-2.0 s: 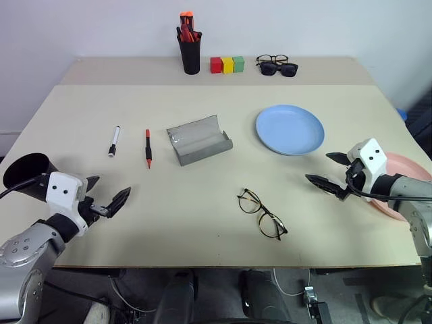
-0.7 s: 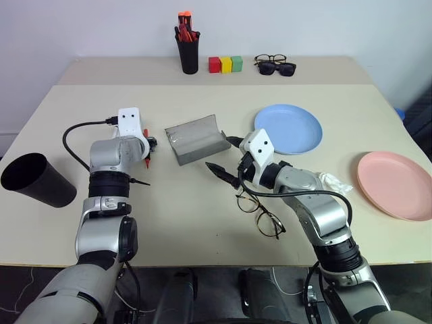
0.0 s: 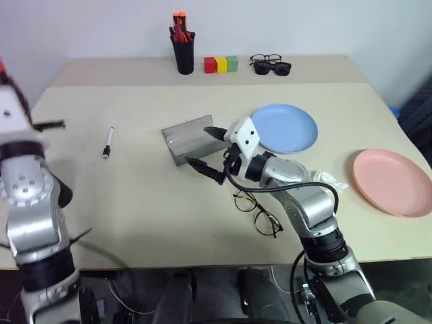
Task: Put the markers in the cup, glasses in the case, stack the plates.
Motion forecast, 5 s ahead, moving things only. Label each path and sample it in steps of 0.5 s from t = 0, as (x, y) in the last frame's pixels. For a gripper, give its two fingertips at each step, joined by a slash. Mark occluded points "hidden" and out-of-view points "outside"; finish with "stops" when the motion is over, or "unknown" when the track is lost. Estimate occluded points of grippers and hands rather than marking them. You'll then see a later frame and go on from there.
red and black marker: (11, 90) hidden (35, 175) (35, 175) (35, 175) hidden hidden (40, 176) (39, 176) stops
white marker with black cap: (112, 142) (112, 142) hidden hidden (18, 34) (18, 98) (18, 162) hidden hidden (5, 215) (18, 206)
left gripper: (2, 77)/(9, 76) (0, 134)/(3, 131) (72, 117)/(119, 105) (56, 95)/(82, 91) (18, 49)/(28, 46) (11, 83)/(28, 74) (4, 118)/(28, 101) (0, 155)/(1, 135) (0, 182)/(7, 168) (0, 209)/(13, 202) (5, 206)/(19, 201)
right gripper: (184, 158)/(203, 129) (175, 165)/(192, 134) (178, 163)/(196, 133) (179, 164)/(198, 135) (182, 165)/(200, 136) (177, 167)/(195, 137) (173, 169)/(190, 138) (171, 172)/(188, 140) stops

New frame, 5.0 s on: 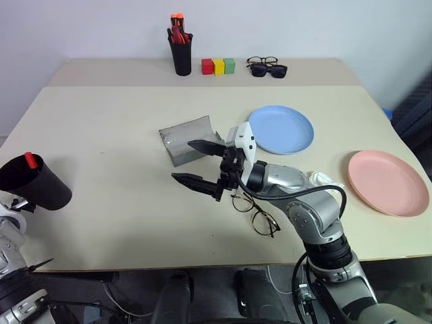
red and black marker: (39, 173) (39, 173) (39, 173) (41, 171) (42, 167) (42, 167) (47, 166) stops
white marker with black cap: (18, 206) (27, 218) (43, 217) (51, 219) (45, 216) (37, 212) hidden hidden hidden (48, 175) (48, 175)
black cup: (34, 182) (34, 181) (35, 180) (36, 179) (38, 176) (38, 176) (44, 173) stops
left gripper: (5, 206)/(19, 201) (5, 216)/(17, 213) (18, 213)/(30, 209) (24, 217)/(39, 211) (20, 212)/(35, 205) (10, 206)/(20, 202) (2, 138)/(9, 133) (11, 140)/(19, 139) (26, 148)/(34, 145) (142, 137)/(164, 146) (192, 149)/(202, 157)
right gripper: (171, 174)/(187, 142) (170, 173)/(188, 142) (169, 174)/(186, 142) (167, 180)/(182, 146) (167, 180)/(182, 146) (166, 179)/(182, 146) (170, 165)/(187, 134) (175, 152)/(193, 122) (171, 156)/(189, 125) (205, 158)/(220, 128) (228, 167)/(245, 137)

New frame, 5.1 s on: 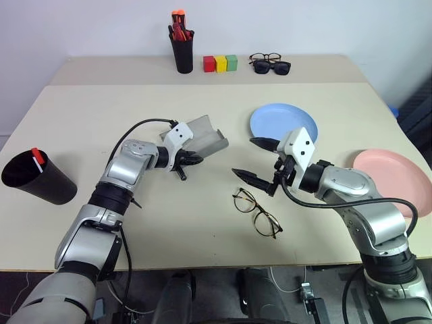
gray glasses case: (194, 140) (199, 156) (200, 170) (200, 170) (199, 171) (200, 171) (205, 170) (199, 175) (200, 184) stops
tortoiseshell glasses: (259, 213) (259, 213) (259, 213) (238, 200) (217, 187) (202, 177) (207, 176) (201, 178) hidden hidden hidden
blue plate: (286, 129) (286, 129) (286, 129) (286, 129) (286, 129) (286, 129) (286, 129) (286, 129) (285, 129) (283, 128) (304, 122)
left gripper: (197, 153)/(204, 159) (204, 160)/(207, 172) (199, 162)/(202, 182) (180, 169)/(187, 187) (160, 175)/(171, 191) (151, 170)/(163, 181) (181, 129)/(183, 131) (196, 148)/(199, 151) (197, 167)/(201, 171) (198, 153)/(202, 156) (204, 151)/(207, 154)
right gripper: (232, 169)/(249, 140) (243, 192)/(261, 166) (250, 218)/(267, 195) (232, 204)/(243, 185) (214, 189)/(218, 175) (201, 176)/(201, 163) (213, 173)/(220, 146) (237, 173)/(252, 151) (249, 155)/(264, 138) (265, 153)/(275, 141) (287, 144)/(293, 136)

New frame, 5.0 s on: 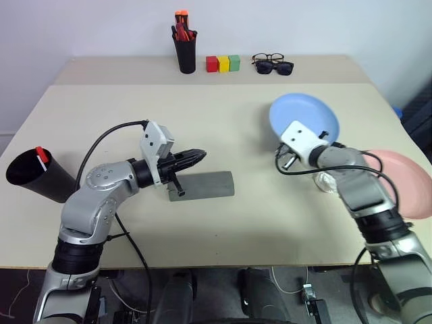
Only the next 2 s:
blue plate: (304, 122) (363, 151) (401, 183) (398, 183) (396, 183)
crumpled white tissue: (331, 183) (332, 183) (331, 183) (363, 187) (387, 190)
left gripper: (204, 151)/(207, 154) (216, 154)/(219, 156) (221, 157)/(224, 159) (211, 149)/(214, 151) (203, 142)/(206, 145)
right gripper: (287, 144)/(293, 136) (316, 168)/(326, 156) (325, 190)/(335, 178) (350, 187)/(357, 173) (371, 185)/(375, 169)

